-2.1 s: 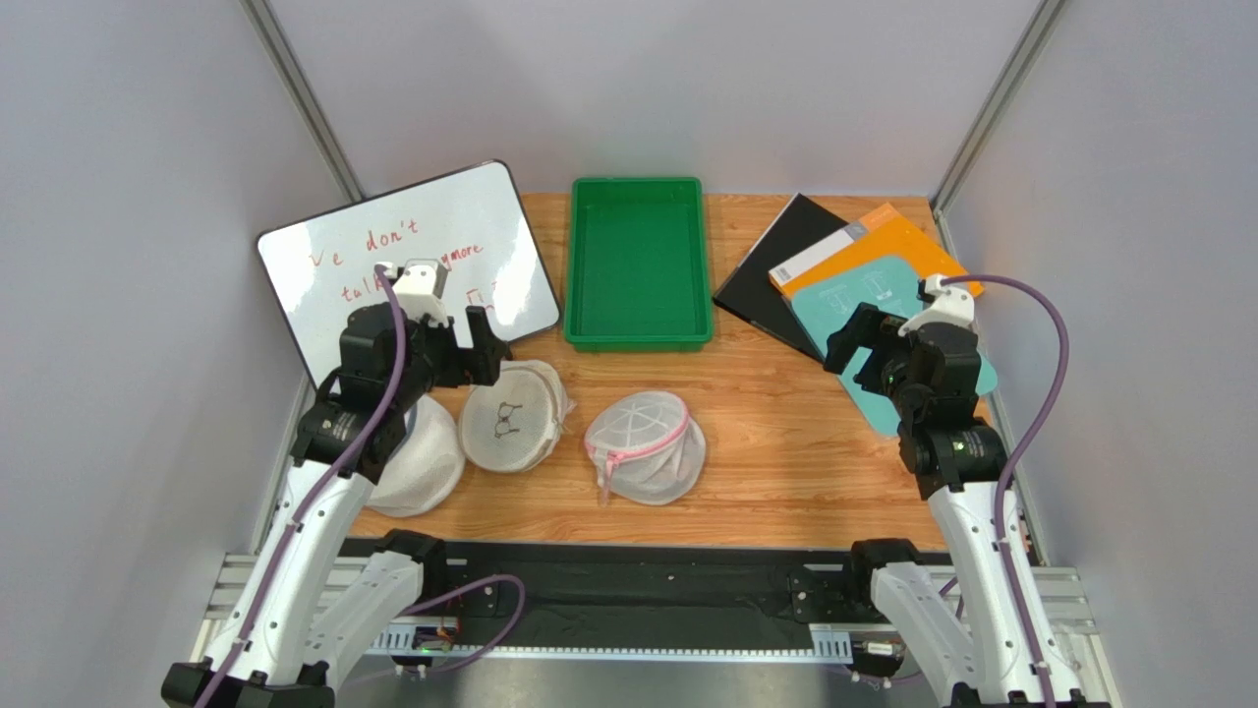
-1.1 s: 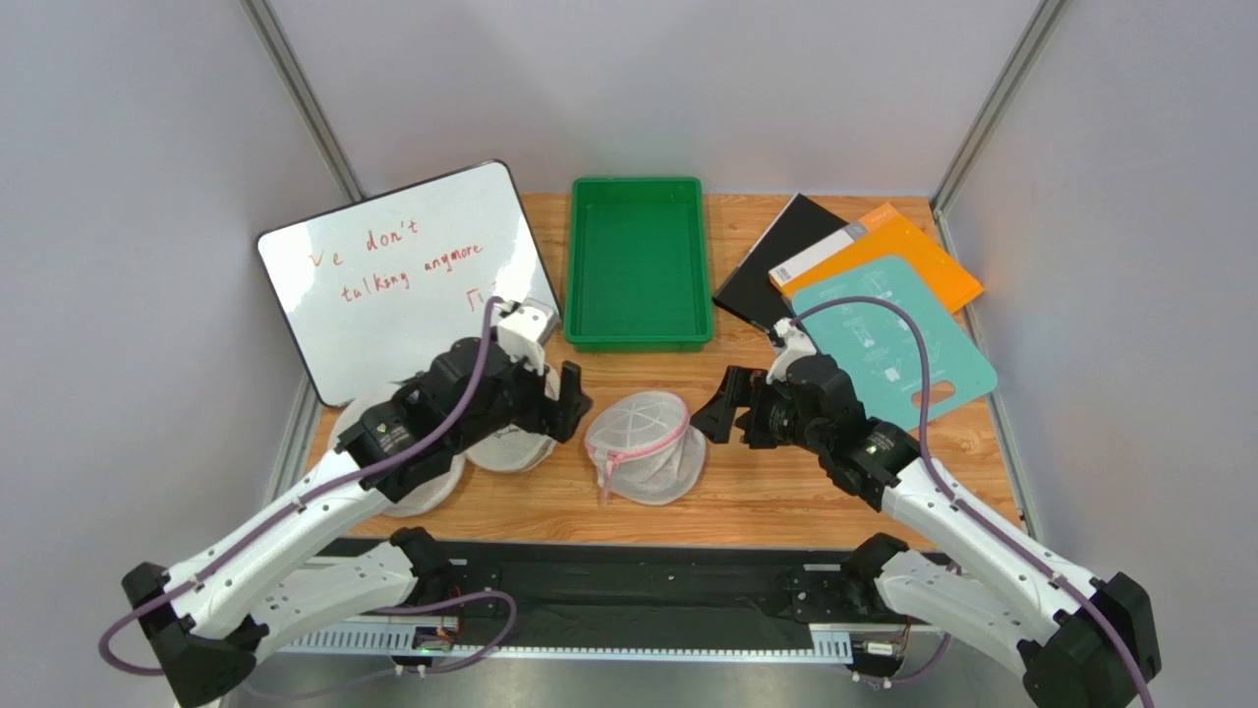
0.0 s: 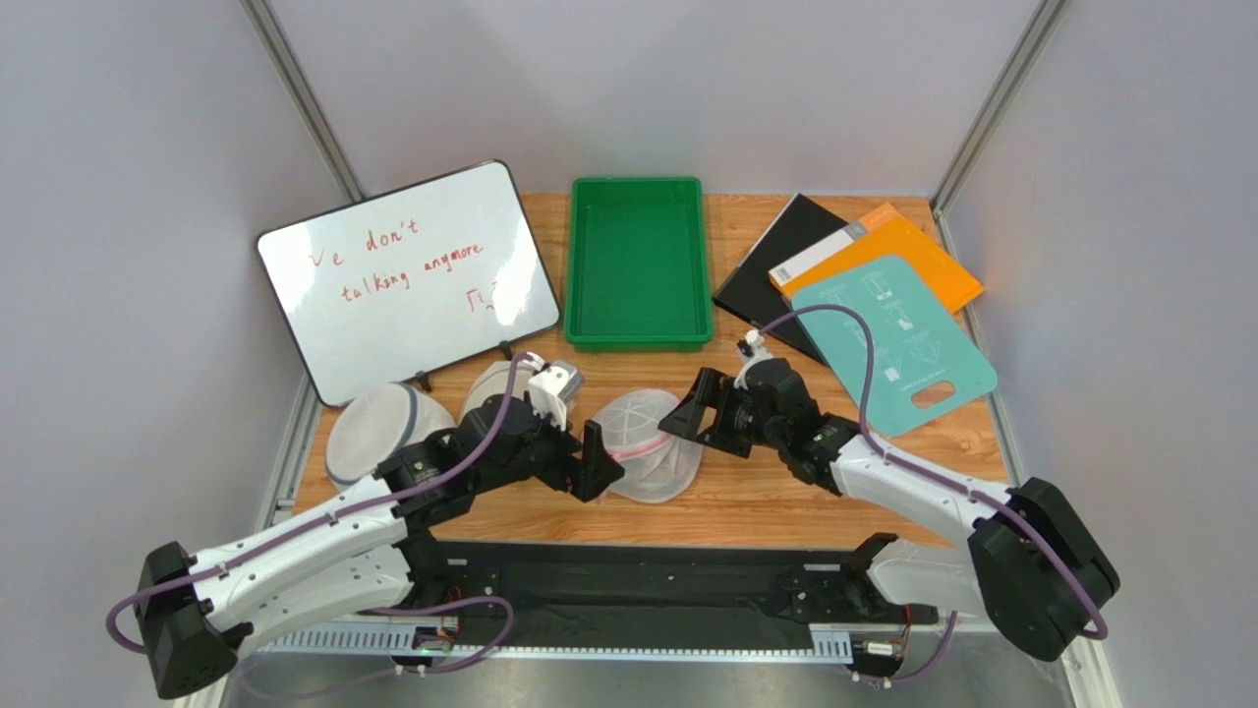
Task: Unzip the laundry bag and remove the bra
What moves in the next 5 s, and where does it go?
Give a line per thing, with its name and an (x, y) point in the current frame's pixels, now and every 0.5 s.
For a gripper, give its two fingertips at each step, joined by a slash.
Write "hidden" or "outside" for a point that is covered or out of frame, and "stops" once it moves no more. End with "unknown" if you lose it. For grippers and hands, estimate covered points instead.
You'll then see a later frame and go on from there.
robot's left gripper: (584, 447)/(623, 469) (580, 459)/(619, 480) (588, 466)/(625, 482) (588, 446)/(622, 454) (609, 462)/(630, 462) (623, 457)/(623, 457) (611, 429)/(611, 429) (599, 425)/(599, 425) stops
robot's right gripper: (660, 424)/(696, 436) (664, 432)/(672, 434) (679, 421)/(679, 421) (683, 431)/(683, 431) (688, 433)/(688, 433) (688, 434)/(712, 438) (686, 421)/(713, 419) (628, 479)/(648, 478) (626, 465)/(644, 466) (620, 461)/(633, 462) (631, 459)/(632, 459)

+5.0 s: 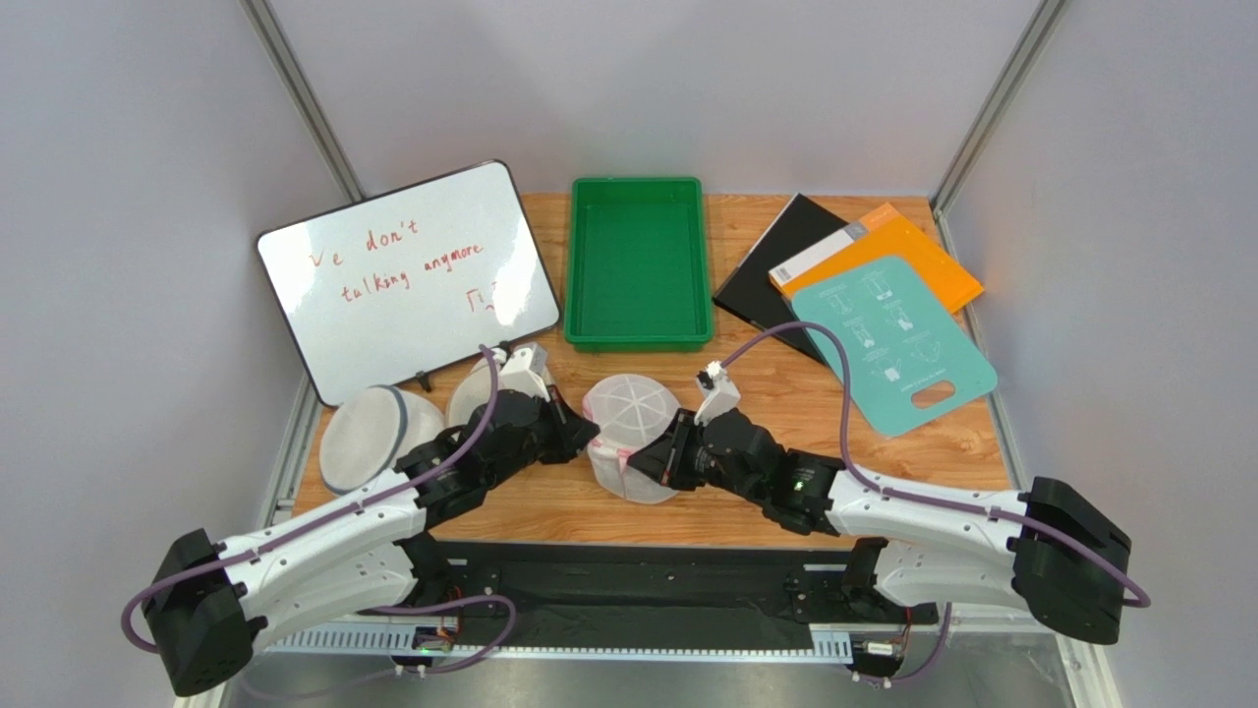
white mesh laundry bag with pink zipper: (635, 439) (635, 437) (638, 443) (643, 448) (647, 451) (658, 457) (670, 464) (672, 470) (662, 469) stops
robot's left gripper: (596, 426)/(596, 426) (595, 425)/(595, 425) (582, 425)/(594, 424) (597, 422)/(635, 442) (618, 442)/(659, 459) (624, 440)/(657, 466) (635, 448)/(653, 470) (643, 449)/(643, 449) (625, 438)/(625, 438) (605, 429)/(620, 443) (628, 426)/(655, 464)
robot's right gripper: (631, 459)/(632, 459) (646, 455)/(646, 455) (665, 458)/(665, 458) (668, 460)/(668, 460) (668, 461)/(668, 461) (667, 461)/(667, 461) (664, 459)/(664, 459) (663, 460)/(663, 460) (680, 450)/(680, 450) stops

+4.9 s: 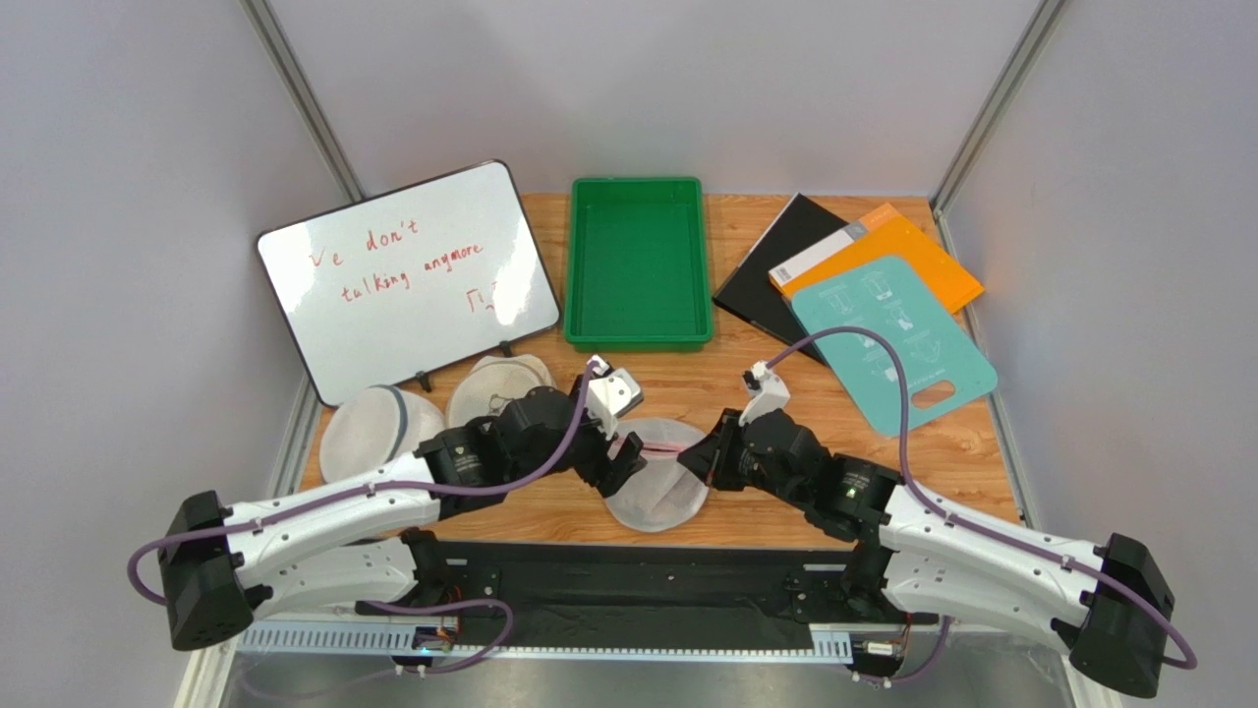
robot's left gripper: (617, 424)/(646, 462) (650, 425)/(674, 464) (652, 431)/(677, 471) (664, 452)/(664, 452) (659, 451)/(659, 451) (646, 449)/(646, 449) (650, 416)/(679, 456) (662, 427)/(684, 460) (665, 450)/(669, 458) (659, 450)/(659, 450) (644, 436)/(644, 436)
robot's right gripper: (682, 457)/(682, 457) (681, 461)/(681, 461) (680, 463)/(680, 463) (679, 460)/(679, 460) (687, 449)/(687, 449) (695, 442)/(695, 442) (689, 451)/(689, 451) (684, 456)/(684, 456) (685, 454)/(685, 454) (692, 445)/(692, 445) (698, 430)/(698, 430)

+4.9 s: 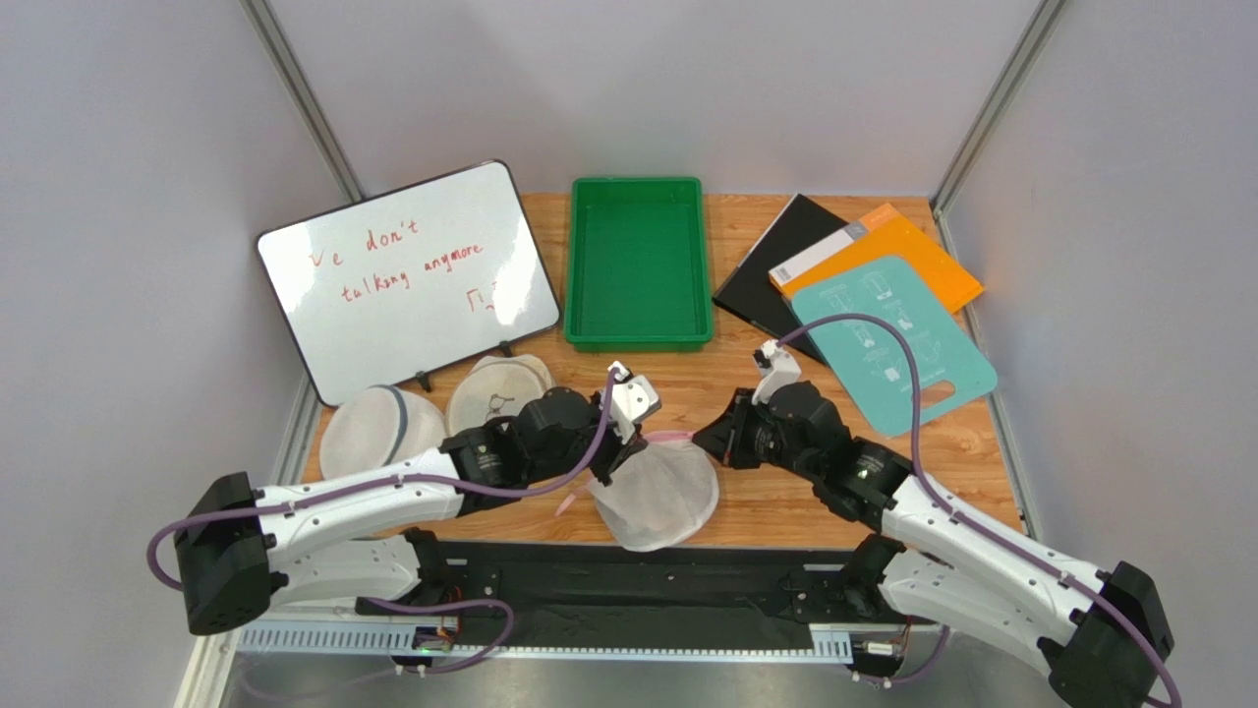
white mesh laundry bag with pink zipper: (655, 490) (656, 472) (655, 494) (655, 503) (655, 503) (651, 498) (640, 476) (637, 467) stops
robot's left gripper: (645, 442)/(645, 442) (645, 406)/(645, 406) (634, 412)/(660, 456) (668, 426)/(692, 469) (678, 456)/(679, 457) (671, 454)/(671, 454) (646, 449)/(646, 449) (625, 429)/(651, 468) (668, 427)/(691, 469) (677, 452)/(684, 465) (678, 455)/(678, 455)

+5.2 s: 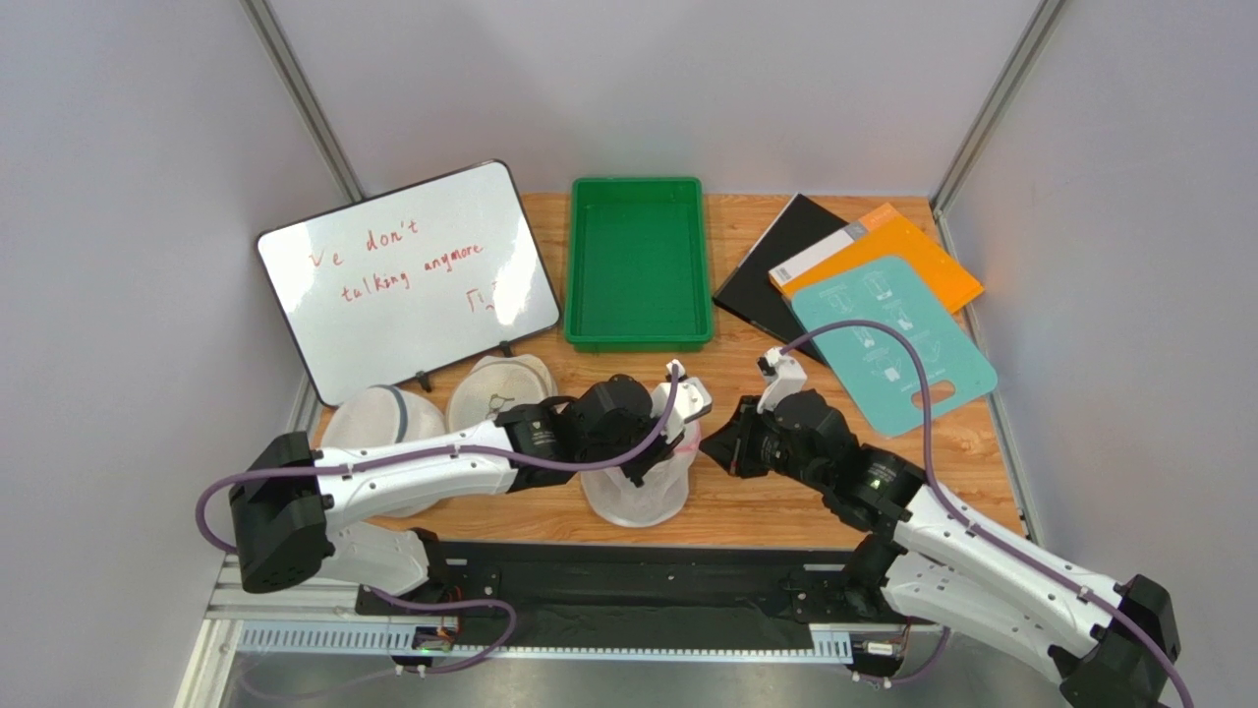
white mesh laundry bag with pink zipper: (641, 460) (635, 458) (632, 460) (627, 462) (627, 462) (627, 458) (626, 458) (619, 459) (606, 464) (608, 479) (609, 482)
robot's left gripper: (672, 454)/(672, 454) (647, 453)/(647, 453) (625, 430)/(652, 471) (656, 427)/(683, 469) (658, 436)/(680, 470) (663, 459)/(663, 459) (655, 459)/(655, 459) (643, 458)/(643, 458) (622, 466)/(622, 466) (631, 489)/(631, 489) (631, 492)/(631, 492)
robot's right gripper: (704, 444)/(704, 444) (708, 441)/(708, 441) (704, 445)/(704, 445) (690, 455)/(690, 455) (686, 452)/(686, 452) (687, 452)/(687, 452) (690, 447)/(690, 447) (697, 438)/(697, 438) (696, 442)/(696, 442) (669, 472)/(687, 454) (664, 490)/(675, 475)

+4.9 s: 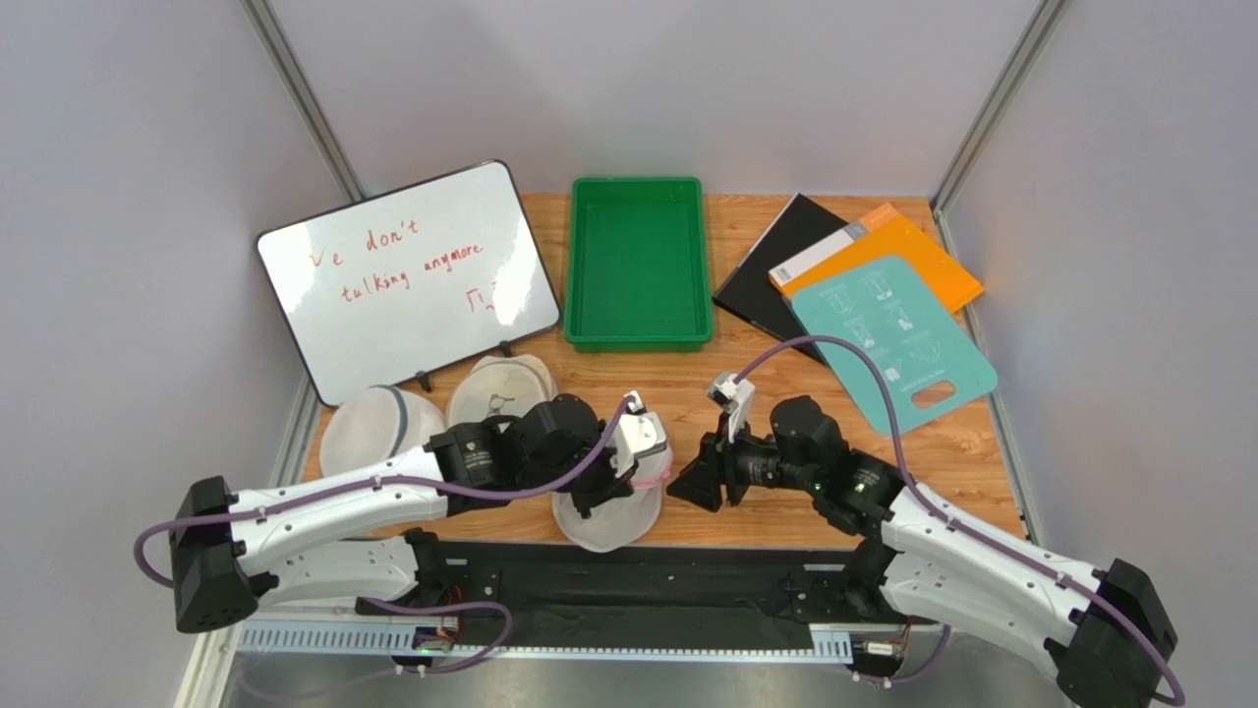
robot's left gripper: (632, 491)/(632, 491) (631, 494)/(631, 494) (630, 493)/(630, 493) (620, 465)/(637, 506) (658, 451)/(676, 495) (645, 462)/(663, 505) (644, 481)/(644, 481) (628, 471)/(628, 471) (625, 443)/(647, 483) (647, 456)/(656, 474) (642, 464)/(642, 464)

